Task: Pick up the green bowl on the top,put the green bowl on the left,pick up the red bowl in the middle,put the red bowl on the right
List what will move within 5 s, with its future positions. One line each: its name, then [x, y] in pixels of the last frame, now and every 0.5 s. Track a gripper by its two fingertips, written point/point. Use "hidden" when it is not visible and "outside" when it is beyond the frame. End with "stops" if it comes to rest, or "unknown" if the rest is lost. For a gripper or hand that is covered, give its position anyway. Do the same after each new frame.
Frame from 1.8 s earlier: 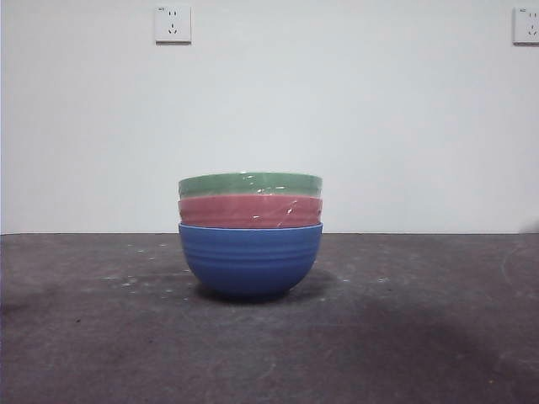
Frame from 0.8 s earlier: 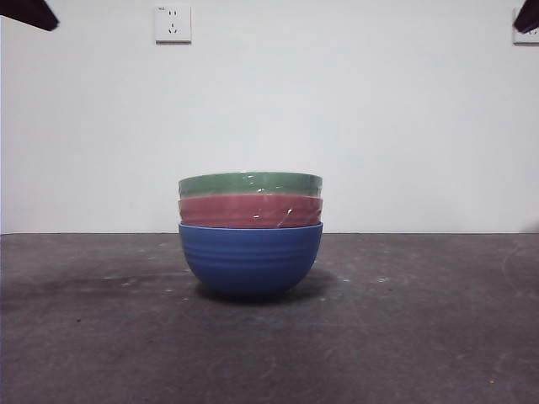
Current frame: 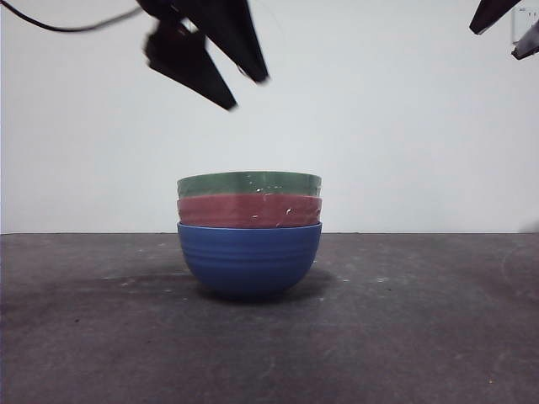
green bowl: [250, 213] [250, 213] [250, 213] [246, 208] [183, 111] [109, 163] [86, 259] [87, 274] stops
left gripper: [264, 80]/[232, 108] [273, 168]/[252, 178] [269, 174]/[258, 180] [268, 180]/[263, 178] outside [131, 205]/[126, 202] [133, 234]/[128, 230] [149, 164]/[120, 172] outside outside outside
right gripper: [474, 32]/[515, 56] [474, 32]/[515, 56] [475, 32]/[516, 57] [476, 34]/[516, 58] [476, 34]/[516, 59] [476, 35]/[516, 59] [476, 35]/[517, 59] [428, 25]/[466, 52] [290, 61]/[325, 86] [213, 146]/[242, 155] [208, 218]/[226, 209]

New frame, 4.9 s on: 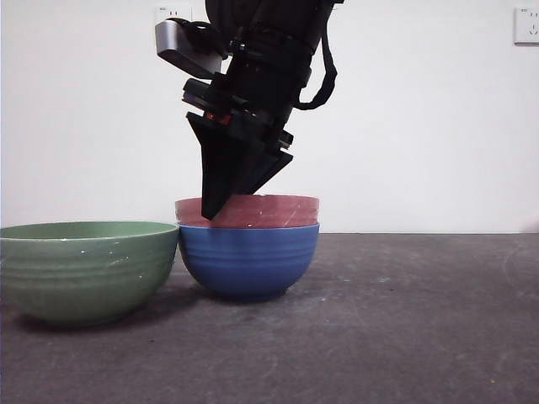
red bowl: [248, 234] [263, 212] [326, 128] [425, 198] [413, 252] [407, 268] stops
right gripper: [207, 218]/[227, 209] [221, 194]/[228, 188] [280, 106]/[287, 99] [364, 179]/[372, 173] [357, 164]/[373, 162] [360, 59]/[389, 67] [500, 24]/[533, 43] [521, 38]/[537, 57] [522, 41]/[537, 59] [523, 42]/[537, 60] [524, 45]/[537, 63]

